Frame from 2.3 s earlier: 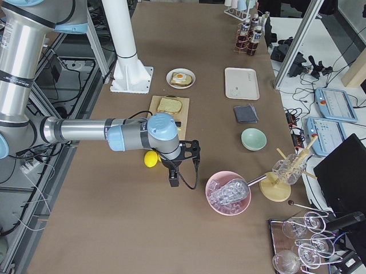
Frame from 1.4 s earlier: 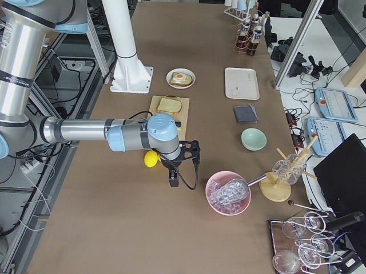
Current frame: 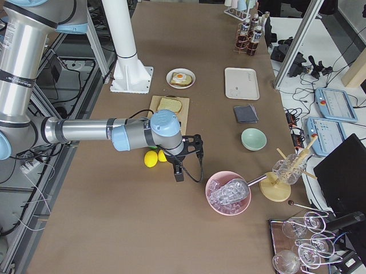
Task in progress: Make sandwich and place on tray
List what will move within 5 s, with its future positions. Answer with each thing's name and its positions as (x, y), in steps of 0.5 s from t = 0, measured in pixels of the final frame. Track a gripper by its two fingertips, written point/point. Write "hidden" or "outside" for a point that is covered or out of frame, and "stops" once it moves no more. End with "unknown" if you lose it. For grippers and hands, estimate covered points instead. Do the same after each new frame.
plain bread slice: (169, 106) (169, 106) (169, 106) (169, 106) hidden hidden hidden hidden hidden hidden (176, 93)
robot's right gripper: (179, 159)/(182, 178) (185, 153)/(187, 172) (196, 142)/(197, 159) (197, 120)/(197, 136) (190, 106)/(188, 121) (180, 97)/(176, 111) (177, 101)/(173, 114) (173, 104)/(171, 115) (172, 106)/(170, 116) (169, 106)/(169, 108) (173, 101)/(173, 101)

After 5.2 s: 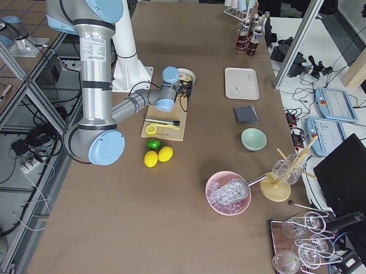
plain bread slice: (176, 93) (179, 81) (181, 75) stops
robot's left gripper: outside outside outside outside (198, 3)/(197, 5) (194, 29)/(194, 32) (185, 52)/(184, 55) (182, 64)/(182, 67) (183, 67)/(182, 70) (182, 69)/(182, 71) (181, 70)/(181, 70)
robot's right gripper: (175, 95)/(175, 96) (178, 75)/(178, 75) (179, 73)/(178, 74) (183, 75)/(183, 78) (188, 76)/(185, 85) (197, 82)/(193, 95) (202, 95)/(199, 109) (205, 99)/(201, 114) stops

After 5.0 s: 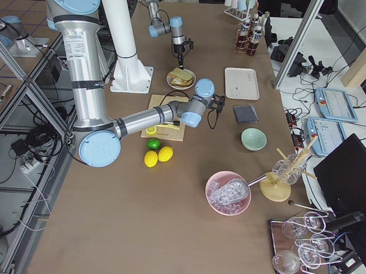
plain bread slice: (181, 75) (202, 75) (223, 75) (239, 76) (243, 77) stops
round white plate: (181, 79) (202, 79) (223, 79) (239, 80) (242, 80) stops
bread slice with fried egg: (181, 80) (202, 80) (224, 80) (240, 81) (242, 81) stops
robot's left gripper: (181, 70)/(181, 70) (191, 65)/(191, 66) (217, 65)/(217, 65) (237, 70)/(237, 71) (239, 68)/(240, 71) (235, 48)/(235, 54) (223, 24)/(220, 30) (218, 1)/(213, 7) outside outside outside
robot's right gripper: (205, 101)/(200, 116) (203, 101)/(199, 116) (198, 105)/(193, 119) (197, 110)/(191, 124) (195, 114)/(189, 128) (200, 120)/(194, 135) (201, 155)/(198, 173) (200, 181)/(199, 202) (207, 179)/(207, 201) (218, 170)/(219, 191) (219, 165)/(221, 185)

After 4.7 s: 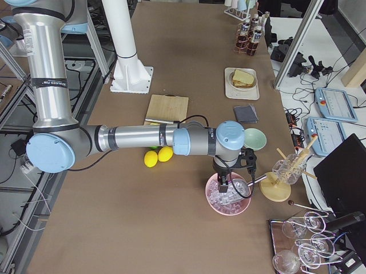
robot's right gripper: (219, 168)/(220, 188) (218, 162)/(220, 182) (209, 157)/(211, 177) (208, 155)/(211, 174) (209, 154)/(211, 173) (208, 153)/(210, 172) (208, 152)/(210, 171) stops

